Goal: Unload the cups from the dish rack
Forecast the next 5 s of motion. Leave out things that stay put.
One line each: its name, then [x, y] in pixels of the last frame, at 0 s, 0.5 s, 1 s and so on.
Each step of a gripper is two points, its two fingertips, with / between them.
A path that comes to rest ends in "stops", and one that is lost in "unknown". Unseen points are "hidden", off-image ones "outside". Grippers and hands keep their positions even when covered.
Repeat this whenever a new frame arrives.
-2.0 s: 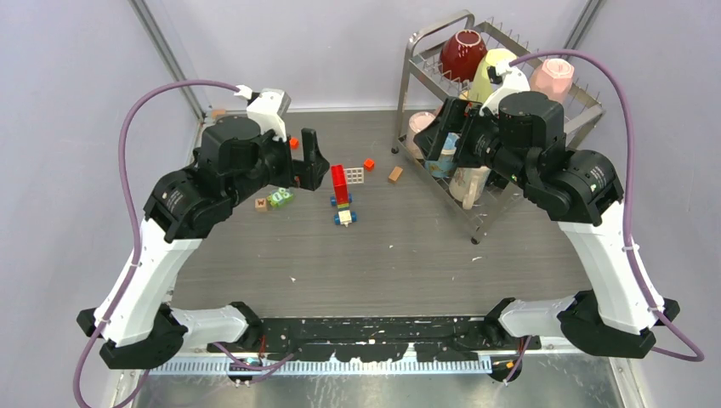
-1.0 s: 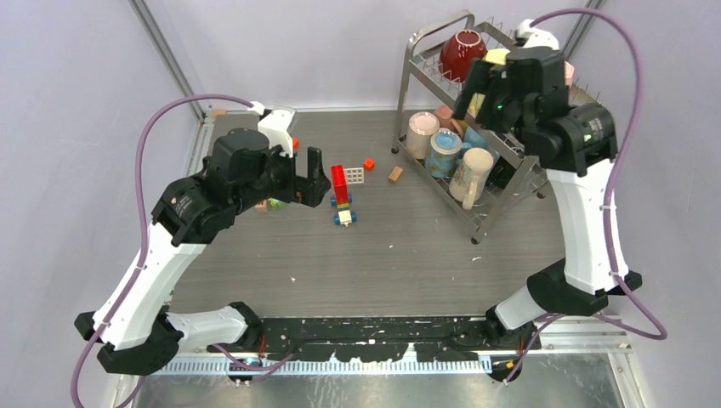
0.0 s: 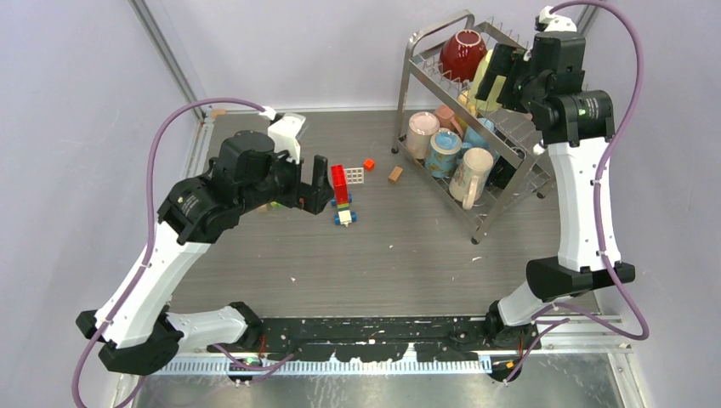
yellow mug: [489, 80] [486, 80] [484, 79] [483, 81] [483, 82] [484, 81] [487, 79] [487, 79] [489, 77] [493, 75] [490, 62]
robot's left gripper: [297, 178]/[333, 191] [299, 178]/[335, 193] [305, 180]/[341, 195] [308, 182]/[343, 197] [308, 183]/[343, 197] [310, 185]/[345, 198] [312, 187]/[346, 199] [313, 189]/[347, 201] [314, 189]/[348, 201] [317, 185]/[351, 195] [317, 179]/[353, 186]
robot's right gripper: [483, 87]/[524, 97] [479, 88]/[519, 93] [478, 81]/[519, 84] [475, 65]/[516, 64] [467, 73]/[505, 74] [468, 79]/[504, 88] [484, 85]/[505, 91] [486, 92]/[504, 95] [491, 93]/[498, 93] [494, 91]/[502, 92] [496, 75]/[504, 76]

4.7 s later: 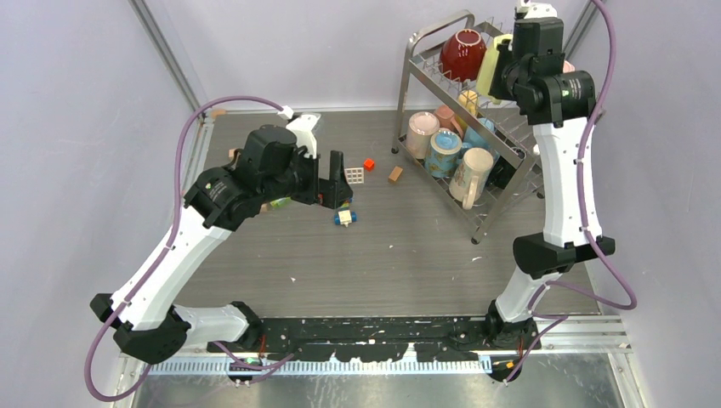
yellow mug: [496, 67] [487, 59] [447, 77] [391, 117] [364, 125] [357, 122] [356, 131] [348, 153] [297, 199] [289, 209] [288, 210]
robot's left gripper: [316, 183]/[351, 192] [317, 176]/[353, 181] [308, 161]/[335, 152] [333, 159]/[340, 138] [342, 144]/[333, 120] [346, 124]/[339, 114] [341, 116]/[340, 115] [339, 144]/[339, 143] [300, 190]/[301, 189] [295, 213]/[297, 212] [300, 210]/[302, 210]
robot's right gripper: [496, 83]/[504, 84] [499, 67]/[507, 68] [450, 95]/[457, 95] [394, 137]/[400, 138] [368, 139]/[372, 140] [362, 137]/[366, 139] [355, 134]/[368, 141] [380, 125]/[409, 133] [400, 126]/[436, 131] [410, 131]/[447, 134] [426, 130]/[464, 132]

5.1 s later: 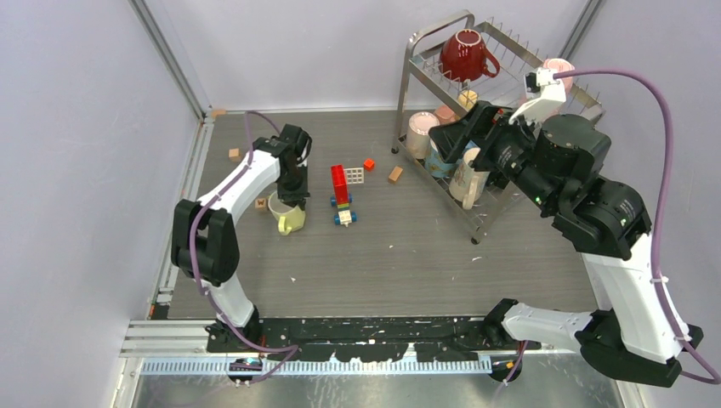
pink faceted mug: [546, 90] [546, 90] [546, 90] [546, 90] hidden [546, 90] [546, 90] [546, 90] [546, 90] [542, 90] [527, 85]
robot's left gripper: [299, 208]/[301, 208] [293, 203]/[295, 203] [275, 198]/[307, 199] [270, 188]/[305, 186] [286, 180]/[317, 179] [298, 180]/[324, 181] [300, 184]/[325, 186] [302, 186]/[325, 189] stops
robot's right gripper: [433, 130]/[470, 132] [437, 129]/[475, 132] [434, 129]/[473, 132] [434, 123]/[475, 127] [454, 95]/[501, 103] [518, 55]/[569, 72] [546, 58]/[592, 79] [531, 69]/[573, 85] [527, 78]/[568, 93] [529, 81]/[565, 94] [519, 72]/[557, 84]

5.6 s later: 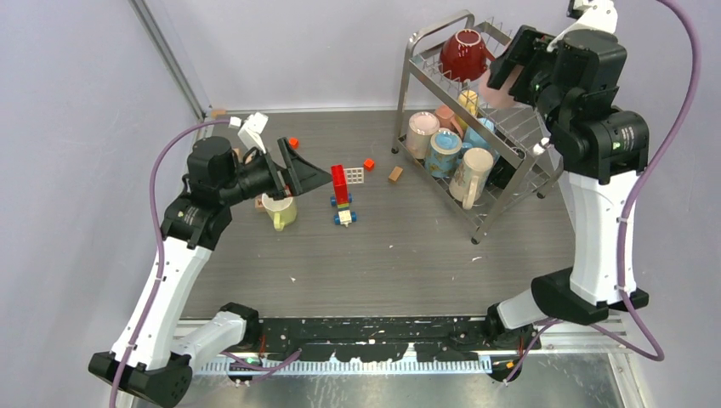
pink faceted mug: [507, 79] [421, 114] [375, 130] [354, 134] [345, 136] [341, 134] [341, 128] [340, 124] [317, 125] [275, 139] [260, 167]
robot's left gripper: [311, 180]/[331, 175] [319, 175]/[334, 165] [330, 170]/[334, 151] [333, 152]/[324, 133] [331, 139]/[321, 125] [329, 131]/[325, 126] [327, 125]/[326, 124] [326, 120]/[325, 119] [303, 119]/[302, 118] [260, 129]/[261, 128] [231, 172]/[232, 170]
robot's right gripper: [496, 65]/[536, 76] [405, 105]/[434, 115] [367, 125]/[388, 137] [350, 126]/[367, 138] [340, 129]/[357, 139] [336, 127]/[352, 137] [336, 124]/[351, 133] [340, 127]/[360, 137] [359, 131]/[380, 138] [371, 151]/[397, 154] [375, 158]/[403, 157]

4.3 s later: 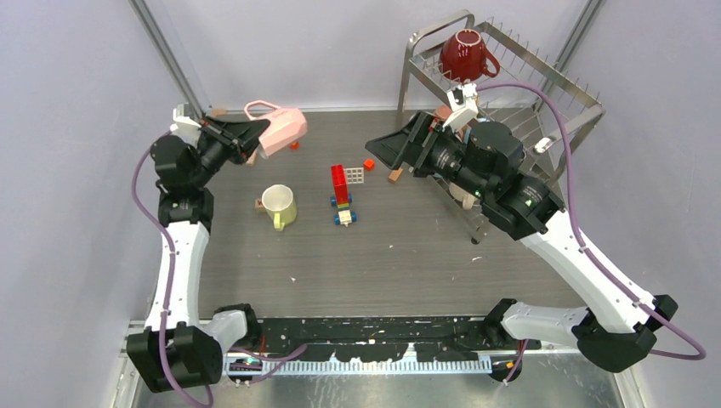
pink faceted mug: [279, 130] [264, 158] [250, 186] [235, 215] [242, 214] stops
robot's left gripper: [269, 123]/[268, 122] [231, 149]/[233, 148] [233, 197]/[235, 196] [244, 205]/[246, 204] [253, 205]/[254, 204] [249, 201]/[259, 197] [242, 181]/[264, 172] [266, 173]/[300, 165] [293, 185]/[325, 183] [301, 191]/[332, 190] [303, 191]/[334, 191]
robot's right gripper: [368, 145]/[393, 149] [375, 155]/[403, 155] [375, 162]/[404, 161] [376, 165]/[405, 162] [378, 164]/[408, 162] [379, 164]/[409, 162] [380, 163]/[410, 161] [388, 136]/[423, 135] [414, 77]/[460, 74] [463, 40]/[504, 41] [480, 37]/[513, 42]

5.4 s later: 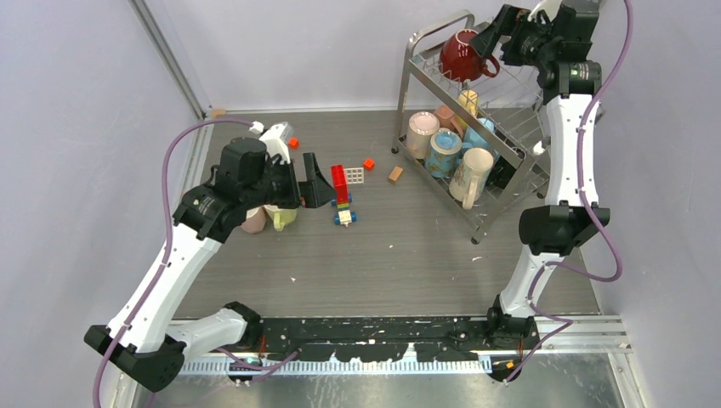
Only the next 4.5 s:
dark red mug: [466, 55] [464, 56] [460, 58] [461, 61] [463, 60] [465, 58] [467, 57] [471, 56] [475, 54] [485, 32]
robot's right gripper: [472, 42]/[502, 47] [457, 53]/[486, 57] [448, 64]/[480, 66] [454, 65]/[488, 67] [461, 71]/[485, 73] [463, 75]/[481, 76] [468, 75]/[483, 76] [472, 75]/[480, 75] [476, 71]/[484, 71] [486, 48]/[495, 49]

